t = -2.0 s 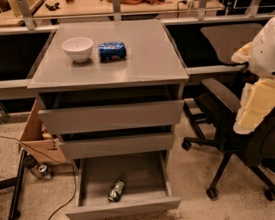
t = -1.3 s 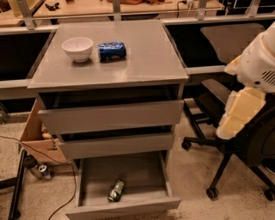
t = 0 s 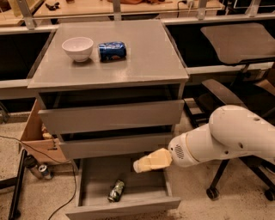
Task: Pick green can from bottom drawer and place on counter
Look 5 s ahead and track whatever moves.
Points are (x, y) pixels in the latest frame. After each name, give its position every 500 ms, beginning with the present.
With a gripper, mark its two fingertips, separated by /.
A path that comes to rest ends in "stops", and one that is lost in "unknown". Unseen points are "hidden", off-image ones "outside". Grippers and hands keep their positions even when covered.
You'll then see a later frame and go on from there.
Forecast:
robot gripper: (135, 167)/(176, 142) (128, 165)/(169, 144) (121, 164)/(162, 146) (111, 163)/(152, 149) (94, 163)/(135, 156) (77, 163)/(119, 162) (69, 164)/(111, 170) (74, 163)/(114, 173) (73, 163)/(113, 173) (78, 165)/(115, 177) (82, 171)/(116, 184)

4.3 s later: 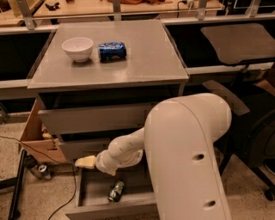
green can: (116, 191) (116, 191) (116, 191) (116, 191) (116, 191) (116, 191) (116, 191) (116, 191) (116, 190) (116, 188) (121, 187)
robot gripper: (76, 164)/(114, 175) (81, 169)/(116, 182) (84, 174)/(117, 188) (87, 179)/(118, 193) (93, 181)/(120, 193) (98, 183)/(122, 192) (101, 185)/(122, 192) (103, 186)/(121, 192) (106, 186)/(121, 192) (108, 185)/(123, 191) (113, 185)/(128, 191)

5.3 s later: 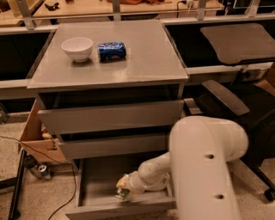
green can: (125, 187) (137, 185) (149, 183) (160, 172) (165, 144) (160, 121) (156, 98) (152, 84) (151, 70) (149, 59) (145, 54)
robot gripper: (117, 185)/(132, 192) (128, 183)/(145, 191) (140, 180)/(157, 190) (150, 169)/(169, 181) (155, 138)/(175, 150) (150, 114)/(170, 127) (144, 90)/(166, 103) (140, 76)/(163, 88) (139, 64)/(161, 74) (137, 53)/(159, 62) (133, 49)/(154, 58)

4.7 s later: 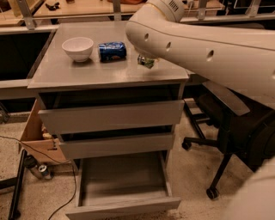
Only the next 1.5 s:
green can: (148, 56) (144, 53) (140, 55) (137, 57)
robot gripper: (136, 51)/(157, 60) (132, 48)/(153, 57) (129, 50)/(149, 58) (127, 53)/(146, 60)

